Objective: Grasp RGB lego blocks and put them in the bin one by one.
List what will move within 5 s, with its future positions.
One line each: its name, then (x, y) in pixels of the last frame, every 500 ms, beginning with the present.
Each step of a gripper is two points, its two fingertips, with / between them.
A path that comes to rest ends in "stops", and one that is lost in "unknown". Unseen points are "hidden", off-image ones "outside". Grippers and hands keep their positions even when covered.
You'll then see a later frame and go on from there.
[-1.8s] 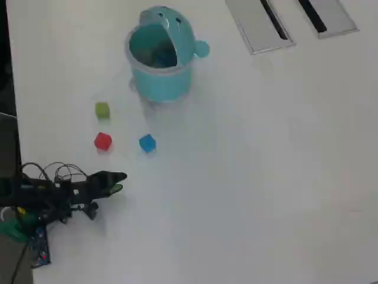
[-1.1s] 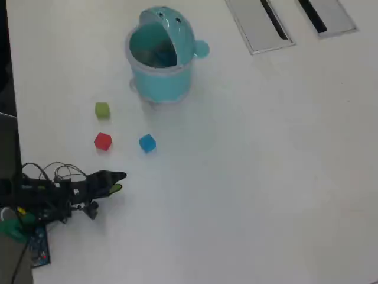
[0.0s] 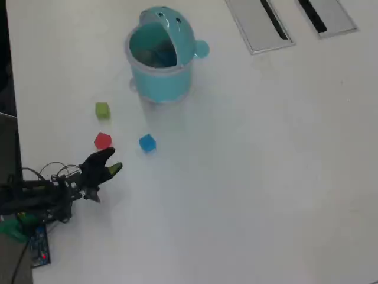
red block: (103, 141) (103, 141) (103, 141) (103, 141) (103, 141) (103, 141) (103, 141) (103, 141) (103, 139) (102, 131) (104, 98)
gripper: (115, 149)/(119, 160) (105, 137)/(112, 149) (94, 134)/(105, 144) (78, 133)/(92, 140) (77, 134)/(90, 140) (86, 134)/(98, 139) (91, 134)/(103, 140) (95, 133)/(107, 139) (98, 133)/(106, 138) (98, 124)/(105, 129) (95, 89)/(104, 95)

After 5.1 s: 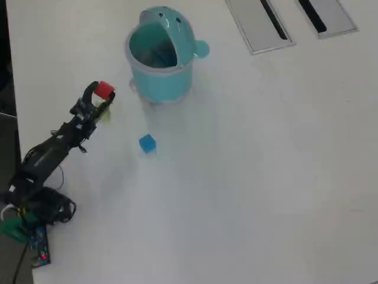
red block: (105, 91) (116, 60) (131, 47) hidden hidden hidden hidden hidden hidden hidden hidden
gripper: (99, 81)/(109, 87) (114, 46)/(124, 52) (129, 34)/(138, 39) (132, 38)/(144, 44) (124, 41)/(137, 48) (100, 41)/(115, 48) (79, 47)/(95, 54) (72, 67)/(88, 74) (70, 87)/(85, 94) (81, 101)/(95, 107) (79, 101)/(93, 107)

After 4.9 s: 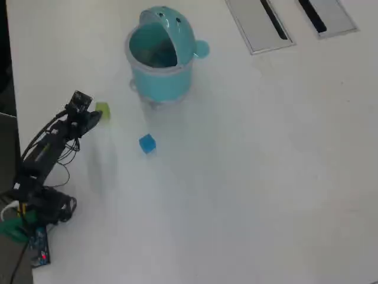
green block: (103, 110) (103, 110) (103, 110) (104, 110) (106, 109) (109, 88) (117, 65) (143, 54) (143, 54) (143, 53) hidden
gripper: (82, 102)/(95, 108) (71, 99)/(85, 103) (89, 98)/(102, 102) (96, 103)/(108, 107) (103, 101)/(110, 104) (101, 82)/(110, 87) (113, 48)/(122, 54) (146, 46)/(154, 53) (147, 43)/(154, 50) (138, 41)/(148, 47) (145, 45)/(157, 53)

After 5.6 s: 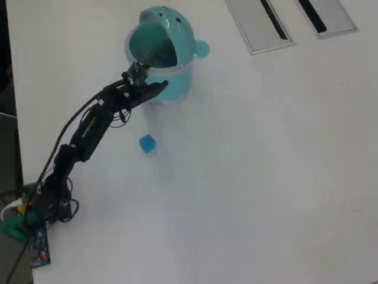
blue block: (148, 143) (148, 143) (148, 143) (148, 143) (148, 143) (148, 144) (149, 143) (144, 125) (134, 92) (125, 53) (135, 49)
gripper: (153, 65)/(164, 76) (151, 110)/(159, 121) (149, 123)/(157, 134) (144, 135)/(151, 146) (143, 135)/(151, 145) (144, 136)/(151, 146) (149, 134)/(154, 141) (145, 115)/(149, 123) (132, 80)/(139, 88) (120, 36)/(129, 42) (134, 37)/(142, 43)

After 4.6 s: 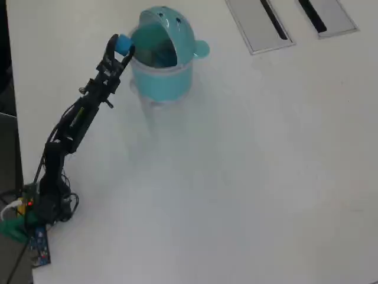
blue block: (123, 45) (138, 51) (150, 62) hidden hidden hidden hidden hidden hidden hidden hidden
gripper: (120, 31)/(129, 38) (138, 40)/(146, 46) (142, 44)/(153, 52) (144, 44)/(156, 53) (157, 58)/(167, 71) (167, 76)/(175, 91) (161, 105)/(167, 118) (144, 129)/(148, 142) (133, 145)/(136, 156) (125, 163)/(126, 173) (126, 169)/(125, 179)

